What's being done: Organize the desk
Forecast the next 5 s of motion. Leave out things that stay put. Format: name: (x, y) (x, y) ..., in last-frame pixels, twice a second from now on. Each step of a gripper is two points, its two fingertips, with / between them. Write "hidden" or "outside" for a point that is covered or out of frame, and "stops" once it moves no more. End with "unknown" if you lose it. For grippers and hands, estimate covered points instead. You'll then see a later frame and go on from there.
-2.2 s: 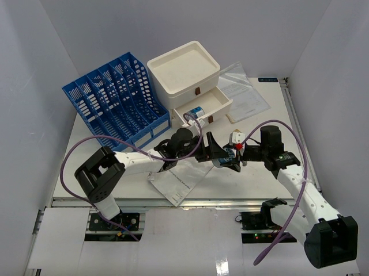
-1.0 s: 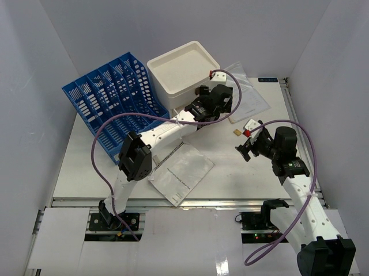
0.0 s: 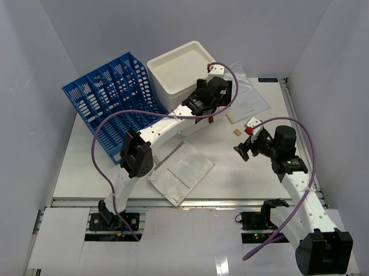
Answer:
robot's left gripper: (207, 94)/(226, 95) (200, 81)/(219, 90) (176, 104)/(194, 110) (150, 136)/(166, 138) (153, 147)/(168, 146) (158, 148)/(171, 147) (158, 149)/(171, 149) (159, 149)/(171, 149) (164, 148)/(177, 147) (166, 147)/(179, 146) (171, 124)/(185, 119)
robot's right gripper: (234, 147)/(246, 132) (228, 149)/(235, 141) (213, 115)/(227, 103) (208, 101)/(224, 94) (207, 103)/(223, 97) (204, 105)/(218, 98) (202, 106)/(216, 98) (204, 108)/(218, 100) (205, 108)/(215, 102) (211, 92)/(220, 93) (207, 93)/(213, 95)

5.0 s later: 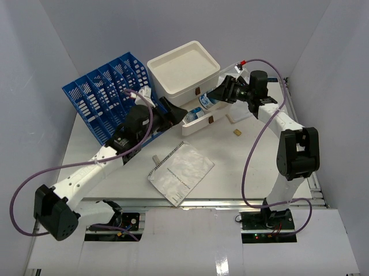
blue-labelled round jar: (209, 99) (206, 115) (203, 122) (200, 127) hidden hidden hidden hidden hidden (215, 102) (215, 102)
robot's left gripper: (173, 118)/(186, 111) (190, 114)/(203, 104) (197, 124)/(208, 113) (195, 129)/(206, 121) (193, 104)/(207, 99) (208, 101)/(224, 99) (204, 96)/(220, 95) (205, 95)/(224, 93) (210, 93)/(228, 97) (179, 64)/(191, 68) (192, 79)/(201, 86)
robot's right gripper: (207, 95)/(213, 97) (208, 119)/(210, 111) (202, 125)/(205, 114) (199, 131)/(203, 117) (227, 126)/(241, 111) (233, 135)/(247, 123) (233, 137)/(246, 125) (232, 138)/(245, 126) (228, 144)/(236, 134) (219, 140)/(219, 140) (213, 130)/(213, 129)

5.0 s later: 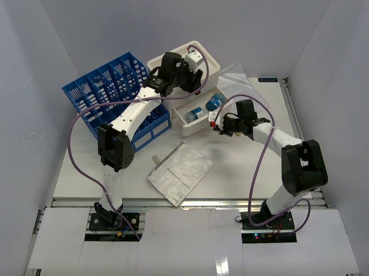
blue-labelled round jar: (215, 102) (212, 99) (208, 95) (204, 90) (202, 84) (203, 86) (201, 86) hidden hidden hidden hidden
white drawer cabinet: (183, 81) (182, 78) (181, 76) stops
white drawer with brown tab: (203, 110) (200, 106) (196, 101) (194, 98) (192, 97) (193, 98) (189, 94) (186, 92) stops
robot's left gripper: (192, 79)/(201, 86) (192, 79)/(197, 83) (190, 75)/(194, 79) (189, 72)/(193, 75) (190, 72)/(195, 76) stops
robot's right gripper: (213, 130)/(213, 129) (200, 121)/(200, 121) (194, 121)/(194, 121) (204, 103)/(204, 103) (212, 86)/(212, 86) (209, 100)/(209, 100) (195, 94)/(195, 94) (192, 92)/(193, 92) (197, 100)/(204, 94) (193, 109)/(199, 103) (195, 105)/(195, 105)

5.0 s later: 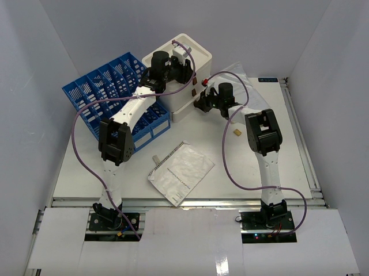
white drawer with brown tab: (189, 105) (199, 110) stops
small yellow eraser: (238, 132) (238, 132) (238, 132) (238, 132) (240, 132) (248, 132) hidden hidden hidden hidden (185, 118)
robot's left gripper: (192, 73)/(197, 76) (193, 74)/(197, 76) (187, 75)/(201, 82) (159, 86)/(177, 92) (144, 123)/(161, 128) (145, 152)/(158, 154) (146, 155)/(159, 156) (146, 155)/(159, 156) (149, 156)/(162, 157) (152, 163)/(165, 162) (149, 163)/(162, 162)
robot's right gripper: (195, 104)/(195, 104) (209, 115)/(209, 115) (210, 117)/(218, 109) (231, 131)/(239, 122) (234, 132)/(238, 129) (232, 128)/(234, 126) (246, 137)/(253, 127) (248, 134)/(251, 126) (234, 134)/(235, 132) (192, 111)/(195, 107) (191, 133)/(196, 119)

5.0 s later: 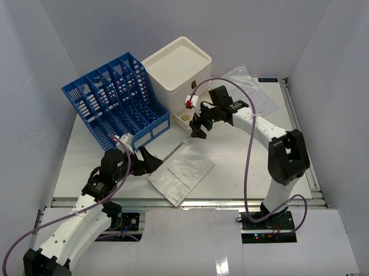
grey rectangular eraser: hidden (156, 160) (156, 160) (156, 160) hidden (163, 144) (168, 148) (168, 148) (170, 148) hidden (168, 148)
robot's left gripper: (148, 163)/(162, 161) (144, 168)/(155, 162) (147, 163)/(158, 156) (154, 157)/(159, 154) (153, 160)/(156, 159) (166, 131)/(169, 131) (194, 102)/(194, 102) (167, 139)/(179, 140) (166, 145)/(176, 144) (162, 147)/(171, 146) (170, 145)/(170, 145)
robot's right gripper: (191, 136)/(195, 122) (185, 168)/(181, 152) (191, 169)/(187, 153) (196, 167)/(193, 150) (197, 166)/(195, 148) (203, 159)/(202, 141) (215, 149)/(217, 131) stops

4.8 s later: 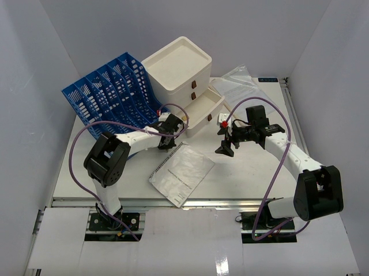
white drawer with brown tab: (198, 112) (198, 112) (198, 112) (198, 112) (198, 112) (193, 109) (188, 105) stops
grey rectangular eraser: (168, 148) hidden hidden hidden (197, 114) (191, 109) hidden hidden hidden hidden hidden
white spiral notebook: (182, 174) (182, 174) (182, 174) (182, 174) (182, 174) (182, 174) (182, 174) (182, 174) (182, 174) (181, 174) (182, 167)
robot's left gripper: (166, 146)/(166, 146) (185, 122)/(186, 123) (192, 106)/(200, 114) (192, 78)/(206, 90) (183, 72)/(194, 80) (187, 74)/(193, 80) (187, 73)/(196, 80) (175, 76)/(191, 83) (140, 141)/(155, 141) (127, 160)/(140, 151) (132, 169)/(141, 156)
robot's right gripper: (215, 151)/(217, 134) (217, 150)/(219, 133) (219, 149)/(222, 132) (217, 132)/(219, 129) (215, 120)/(217, 120) (201, 114)/(202, 114) (191, 108)/(195, 109) (195, 138)/(197, 121) (197, 190)/(186, 174) (186, 200)/(175, 185) (178, 195)/(177, 194)

